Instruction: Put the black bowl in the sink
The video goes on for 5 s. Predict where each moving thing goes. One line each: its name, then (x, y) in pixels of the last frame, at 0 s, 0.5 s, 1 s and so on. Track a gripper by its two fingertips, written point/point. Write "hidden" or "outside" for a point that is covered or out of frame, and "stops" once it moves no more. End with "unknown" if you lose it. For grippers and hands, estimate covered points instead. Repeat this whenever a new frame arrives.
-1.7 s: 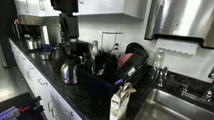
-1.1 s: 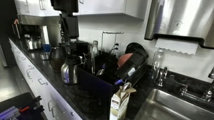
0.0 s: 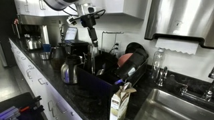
black rectangular bowl: (106, 63) (106, 63) (106, 63) (106, 63) (106, 63) (107, 63) (108, 63) (108, 62) (108, 58) (109, 51) (116, 44)
round black plate: (135, 53) (135, 53) (135, 53) (135, 53) (135, 53) (135, 52) (135, 52) (133, 53) (131, 54) stops
robot gripper: (96, 46)/(92, 43) (96, 50)/(92, 47) (96, 54)/(93, 50) (98, 56)/(95, 53) (101, 59)/(98, 55) (101, 57)/(100, 56) (102, 57)/(101, 56) (103, 55)/(102, 54) (105, 50)/(104, 49) (107, 42)/(106, 41) (113, 35)/(112, 34)

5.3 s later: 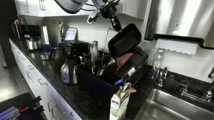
black rectangular bowl: (125, 41) (139, 34) (163, 41) (183, 59) (189, 76) (191, 76) (199, 87) (203, 87) (204, 88) (203, 88) (200, 85)
robot gripper: (121, 32)/(120, 31) (132, 24)/(131, 23) (150, 29)/(148, 28) (169, 44)/(167, 43) (181, 58)/(179, 56) (183, 57)/(181, 56) (191, 60)/(189, 58) (197, 58)/(194, 57) (197, 59)/(195, 57) (197, 59)/(195, 57) (191, 60)/(194, 57)

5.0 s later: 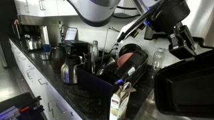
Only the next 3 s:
black rectangular bowl: (200, 85) (201, 86) (206, 102) (199, 113) hidden hidden hidden
robot gripper: (191, 60)/(194, 57) (193, 69)/(196, 65) (200, 83)/(204, 80) (196, 95)/(200, 92) (195, 100)/(201, 95) (198, 103)/(206, 96) (201, 105)/(212, 96)

